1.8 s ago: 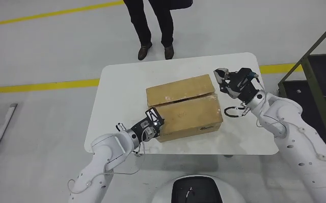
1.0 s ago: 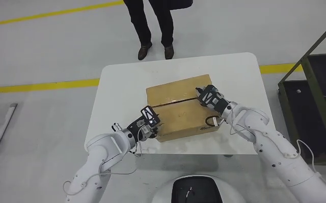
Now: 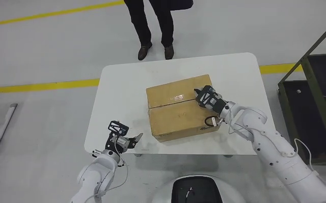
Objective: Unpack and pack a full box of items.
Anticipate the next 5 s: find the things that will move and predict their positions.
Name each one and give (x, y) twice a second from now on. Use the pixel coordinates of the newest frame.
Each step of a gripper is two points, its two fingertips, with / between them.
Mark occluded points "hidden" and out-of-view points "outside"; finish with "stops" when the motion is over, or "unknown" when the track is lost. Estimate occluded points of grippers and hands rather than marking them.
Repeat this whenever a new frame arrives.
clear tape strip: (138, 124) (138, 124) (138, 124) (138, 122) (139, 116) (140, 113) (140, 117) (145, 114) (144, 110) (143, 105) (141, 100)
robot's left gripper: (116, 122)/(143, 135) (126, 126)/(139, 132) (142, 130)/(143, 130) (147, 122)/(147, 122) (141, 105)/(141, 105) (129, 101)/(141, 107) (127, 107)/(149, 124) (135, 103)/(155, 120) (141, 103)/(148, 107) (139, 106)/(139, 106) (116, 93)/(140, 103)

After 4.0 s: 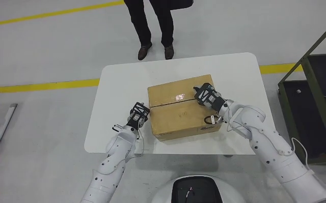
clear tape strip: (144, 110) (143, 105) (141, 100) (142, 96) (151, 94) (148, 98) (141, 109) (143, 110) (144, 106) (143, 104) (146, 100)
robot's left gripper: (141, 103)/(148, 107) (139, 106)/(139, 106) (116, 93)/(140, 103) (114, 80)/(147, 93) (136, 70)/(166, 88) (124, 73)/(156, 89) (116, 103)/(144, 116) (125, 103)/(151, 116) (122, 100)/(150, 108) (119, 96)/(149, 102) (125, 90)/(154, 99)
robot's right gripper: (193, 88)/(194, 88) (193, 89)/(193, 89) (192, 89)/(192, 89) (193, 88)/(193, 88) (197, 84)/(197, 84) (200, 83)/(201, 83) (197, 86)/(197, 85) stops

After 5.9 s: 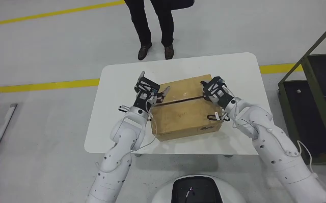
clear tape strip: (161, 93) (179, 96) (183, 99) (183, 100) stops
robot's left gripper: (140, 72)/(171, 88) (157, 71)/(185, 91) (171, 70)/(195, 92) (165, 66)/(192, 87) (123, 88)/(150, 98) (114, 114)/(114, 114) (99, 113)/(128, 119) stops
robot's right gripper: (200, 83)/(201, 83) (216, 75)/(216, 75) (230, 74)/(230, 74) (231, 75)/(241, 70) (223, 71)/(224, 71) (176, 94)/(176, 94) (168, 94)/(168, 94) (152, 97)/(152, 96) (155, 98)/(155, 98) (166, 98)/(166, 98) (180, 98)/(180, 97)

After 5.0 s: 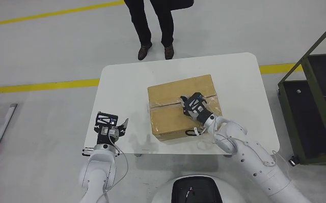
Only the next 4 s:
robot's right gripper: (180, 98)/(180, 97) (202, 94)/(202, 94) (184, 89)/(185, 89) (149, 102)/(149, 102) (164, 101)/(164, 100) (190, 98)/(190, 97) (218, 91)/(218, 90) (276, 100)/(276, 100) (265, 110)/(298, 105)

